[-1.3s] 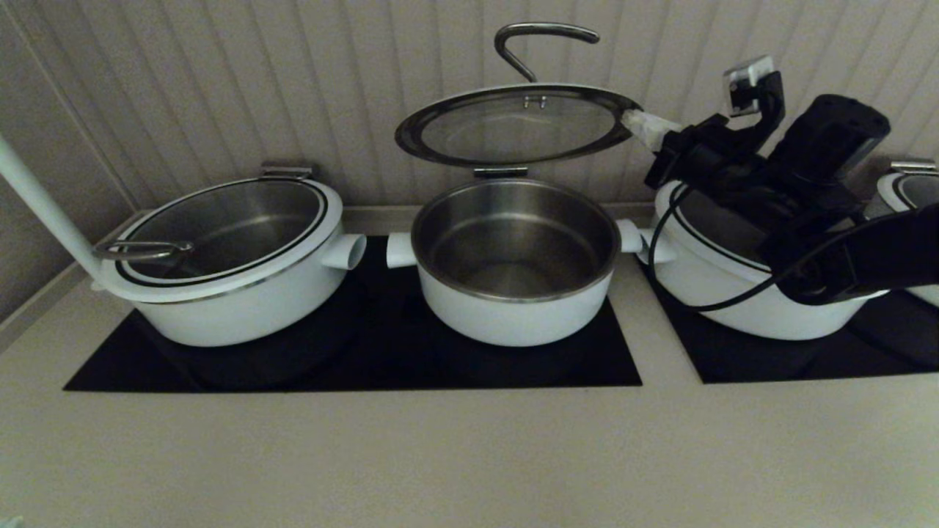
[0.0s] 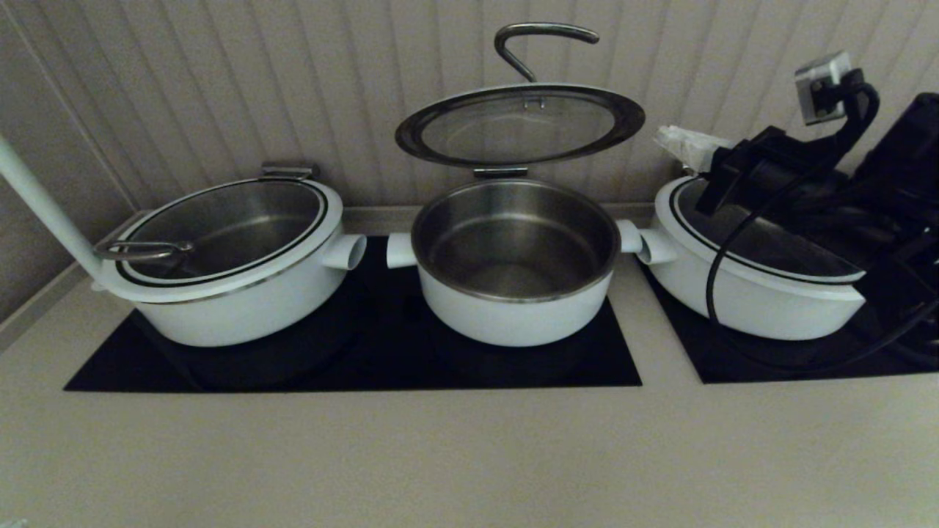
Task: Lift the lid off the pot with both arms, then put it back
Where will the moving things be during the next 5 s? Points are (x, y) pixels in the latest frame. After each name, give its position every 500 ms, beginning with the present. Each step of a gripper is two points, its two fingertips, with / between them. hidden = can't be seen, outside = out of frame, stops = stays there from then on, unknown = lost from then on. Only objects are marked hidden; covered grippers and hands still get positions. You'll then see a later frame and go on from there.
robot's right gripper: (651, 133)/(653, 132) (665, 120)/(667, 119) (675, 112)/(677, 111) (693, 100)/(695, 100) (698, 97)/(700, 96) (698, 96)/(700, 95) (701, 100)/(703, 99) (732, 96)/(734, 95) (787, 63)/(789, 62) outside (697, 9)/(699, 8)

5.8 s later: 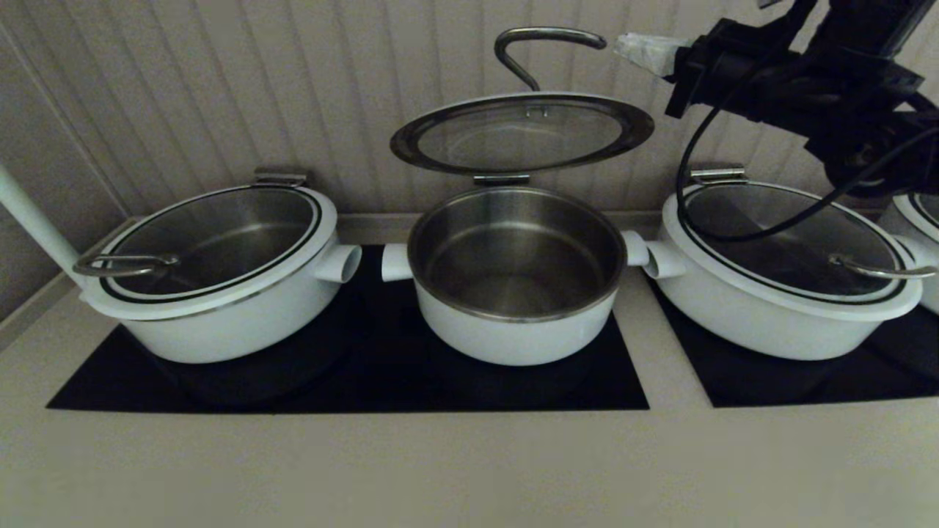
glass pot lid with white rim and metal handle: (522, 132) (522, 132) (522, 138) (522, 150) (522, 163) (522, 176) (522, 194) (522, 217) (520, 230) (519, 240) (518, 247)
robot's right gripper: (610, 45)/(612, 43) (597, 70)/(599, 69) (585, 88)/(586, 86) (585, 107)/(586, 106) (590, 135)/(591, 133) (592, 165)/(593, 164) (580, 197)/(581, 195) (576, 231)/(577, 229) (580, 255)/(581, 253) (578, 277)/(579, 275) (573, 293)/(574, 292)

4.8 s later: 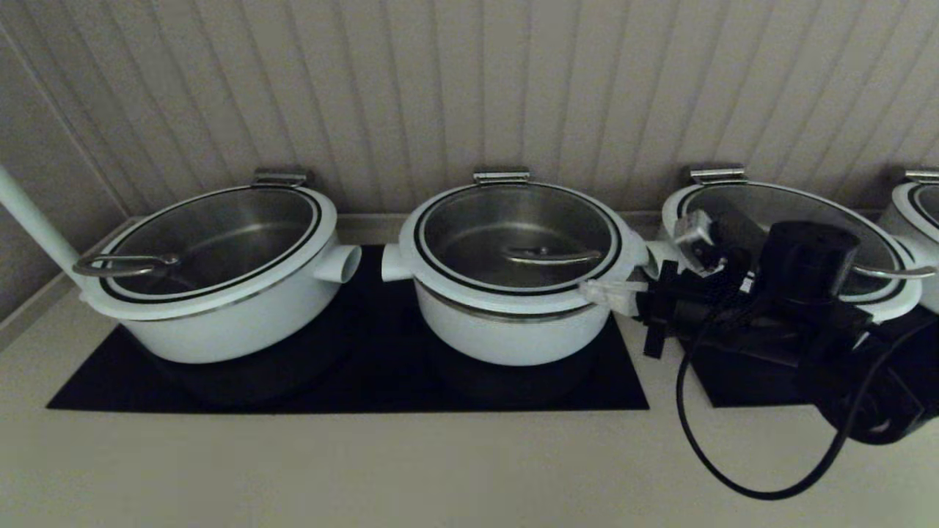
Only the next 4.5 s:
robot's right gripper: (575, 286)/(576, 285) (570, 300)/(571, 298) (586, 300)/(587, 299) (628, 282)/(629, 280) (765, 194)/(767, 193) outside outside outside stops

